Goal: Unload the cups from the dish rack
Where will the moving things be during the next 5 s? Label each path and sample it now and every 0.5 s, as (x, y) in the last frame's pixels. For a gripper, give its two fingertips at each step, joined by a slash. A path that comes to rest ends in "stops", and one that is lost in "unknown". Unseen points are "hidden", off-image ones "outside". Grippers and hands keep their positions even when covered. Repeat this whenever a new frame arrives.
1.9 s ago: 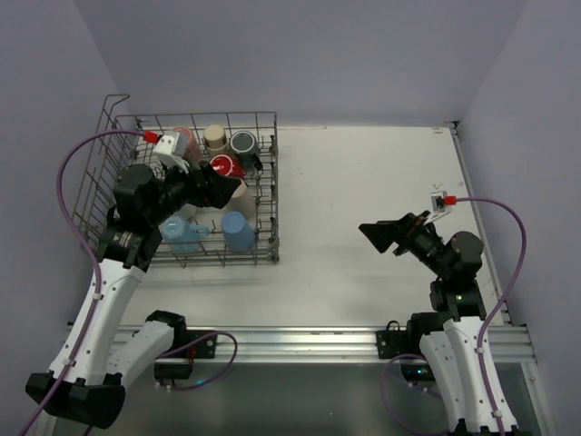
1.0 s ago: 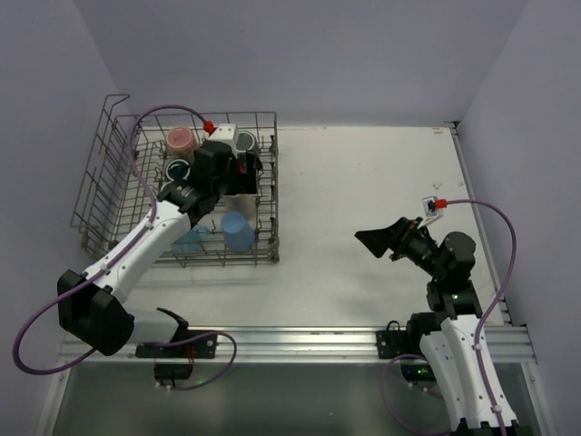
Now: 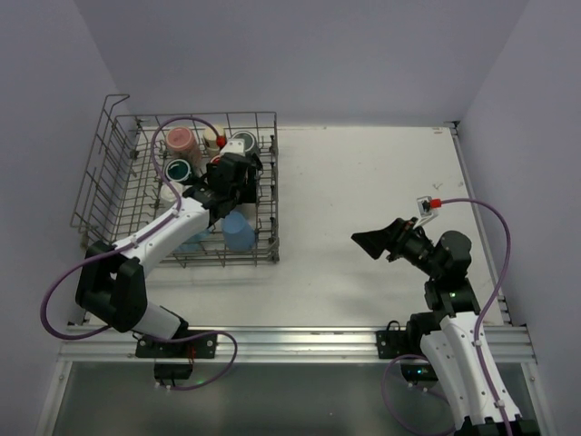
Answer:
tall beige tumbler: (241, 198) (240, 188) (256, 169) (281, 182) (314, 155) (377, 141) (429, 159) (432, 164) stops
robot's left gripper: (226, 190)/(250, 190) (219, 174)/(243, 172) (235, 166)/(254, 168) (268, 181)/(278, 185) (252, 179)/(274, 186) (219, 204)/(248, 214) (227, 213)/(257, 226) (228, 214)/(258, 226) (228, 215)/(259, 226) (221, 210)/(254, 217) (219, 216)/(252, 221)
robot's right gripper: (353, 235)/(366, 233) (345, 230)/(356, 230) (316, 209)/(320, 199) (306, 198)/(307, 194) (308, 174)/(308, 174) (387, 119)/(388, 119) (425, 156)/(425, 156) (421, 162)/(421, 162) (410, 154)/(432, 157) (393, 130)/(425, 137) (341, 182)/(367, 180)

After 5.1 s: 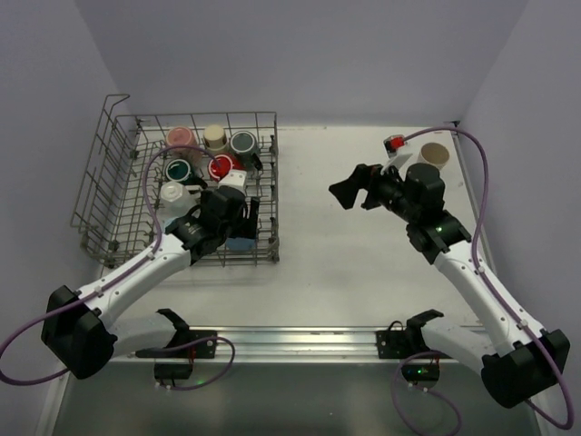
blue tumbler: (238, 231) (238, 210) (249, 198) (274, 199) (340, 162) (432, 124) (435, 140) (434, 145) (434, 147) (433, 148) (434, 153)
robot's left gripper: (221, 218)/(252, 223) (222, 206)/(246, 209) (220, 183)/(242, 187) (248, 187)/(268, 197) (214, 191)/(245, 199) (215, 211)/(246, 222) (223, 216)/(254, 229) stops
robot's right gripper: (331, 186)/(356, 181) (297, 205)/(315, 198) (280, 209)/(288, 200) (281, 210)/(280, 209) (326, 156)/(327, 156) (431, 128)/(433, 128) (433, 135)/(435, 135) (428, 141)/(430, 142) (426, 145)/(428, 146) (426, 146)/(428, 147) (424, 142)/(432, 143)

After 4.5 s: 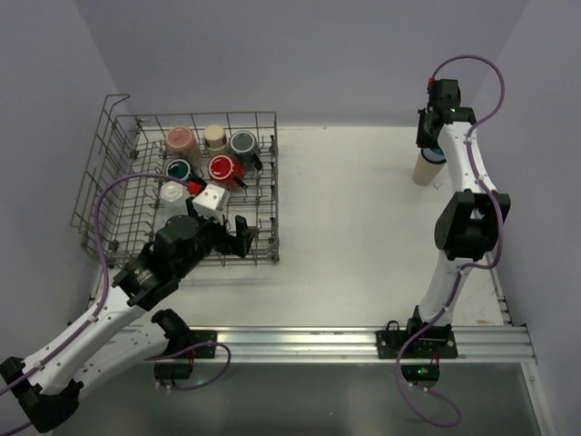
light blue mug: hidden hidden hidden (182, 234) (182, 234) (182, 234) (182, 234) (182, 234) (187, 222) (196, 205) (228, 184)
robot's left gripper: (226, 216)/(257, 229) (225, 216)/(256, 227) (201, 208)/(236, 212) (162, 191)/(198, 184) (163, 228)/(198, 223) (156, 234)/(190, 228) (162, 233)/(195, 227) (165, 234)/(191, 228) (158, 215)/(186, 208) (170, 204)/(197, 197) (205, 182)/(224, 183)
robot's right gripper: (426, 146)/(428, 146) (423, 142)/(432, 143) (372, 138)/(403, 141) (335, 187)/(361, 187) (330, 188)/(355, 184) (326, 191)/(350, 187) (325, 191)/(348, 187) (324, 192)/(347, 189) (312, 199)/(334, 193) (277, 202)/(288, 198) (273, 179)/(281, 186)

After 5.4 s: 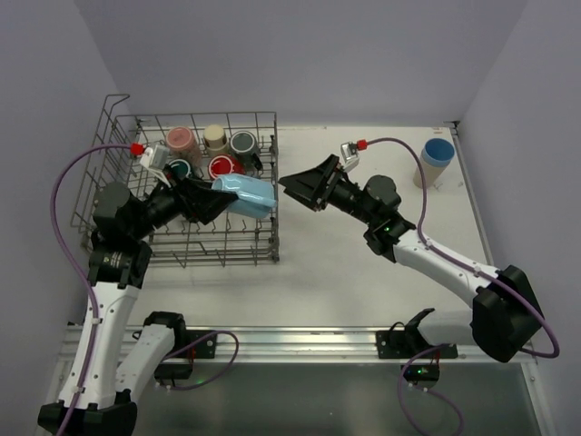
light blue mug: (245, 195) (258, 201) (276, 197) (301, 184) (360, 142) (381, 163) (382, 167) stops
robot's left gripper: (222, 186)/(235, 194) (236, 190)/(246, 201) (253, 194)/(262, 208) (224, 181)/(248, 192) (197, 193)/(229, 197) (199, 200)/(231, 204) (194, 199)/(226, 202) (188, 200)/(221, 200) (168, 194)/(204, 187) (154, 194)/(186, 184) (157, 197)/(188, 189)
robot's right gripper: (281, 180)/(285, 190) (280, 190)/(278, 198) (276, 192)/(275, 193) (296, 178)/(297, 178) (348, 138)/(350, 138) (372, 164)/(374, 164) (371, 168)/(373, 167) (370, 166)/(380, 164) (360, 134)/(390, 132) (319, 153)/(347, 148) (317, 156)/(343, 150)

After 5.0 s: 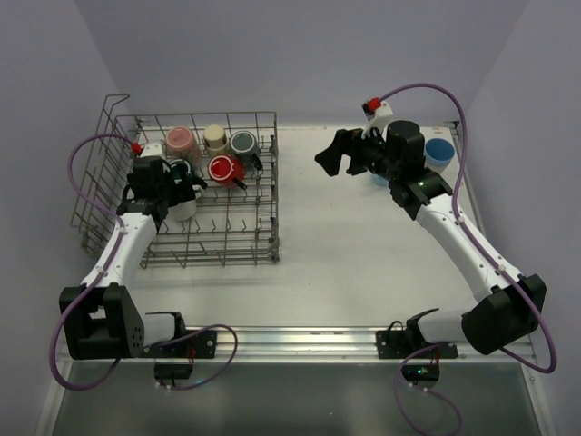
white mug: (178, 200) (178, 199) (177, 199) (183, 201) (197, 185) (212, 174) (224, 178) (239, 180) (298, 159) (323, 164) (345, 168)
robot's left gripper: (157, 198)/(189, 190) (164, 200)/(189, 194) (160, 198)/(186, 191) (159, 197)/(186, 190) (173, 183)/(196, 178) (189, 170)/(204, 166) (204, 176)/(211, 173) (205, 182)/(216, 177) (171, 175)/(202, 175) (184, 194)/(216, 197) (187, 196)/(219, 199)
robot's right gripper: (317, 156)/(343, 150) (314, 160)/(340, 154) (295, 171)/(319, 163) (264, 183)/(277, 175) (243, 197)/(252, 193) (233, 202)/(239, 197) (225, 196)/(228, 191) (229, 187)/(230, 186) (291, 160)/(293, 160) (330, 151)/(333, 150) (335, 170)/(338, 169)

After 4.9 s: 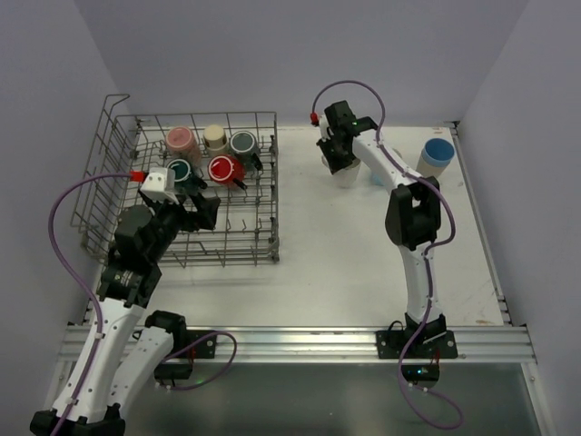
red mug with black handle: (227, 171) (227, 171) (227, 171) (227, 171) (227, 171) (227, 171) (227, 170) (224, 168) (224, 162) (241, 176) (254, 184)
robot's left gripper: (187, 196)/(219, 199) (187, 196)/(219, 199) (188, 197)/(220, 198) (198, 183)/(228, 178) (198, 174)/(226, 162) (208, 169)/(235, 159) (211, 170)/(239, 161) (211, 170)/(237, 163) (204, 159)/(232, 152) (223, 172)/(244, 171) (242, 179)/(253, 181)
robot's right gripper: (334, 171)/(336, 170) (343, 171)/(346, 170) (334, 164)/(352, 157) (330, 142)/(360, 137) (290, 187)/(316, 179) (282, 187)/(307, 177) (276, 193)/(299, 181) (270, 196)/(293, 184) (259, 189)/(279, 182) (263, 182)/(276, 178) (265, 192)/(267, 186)

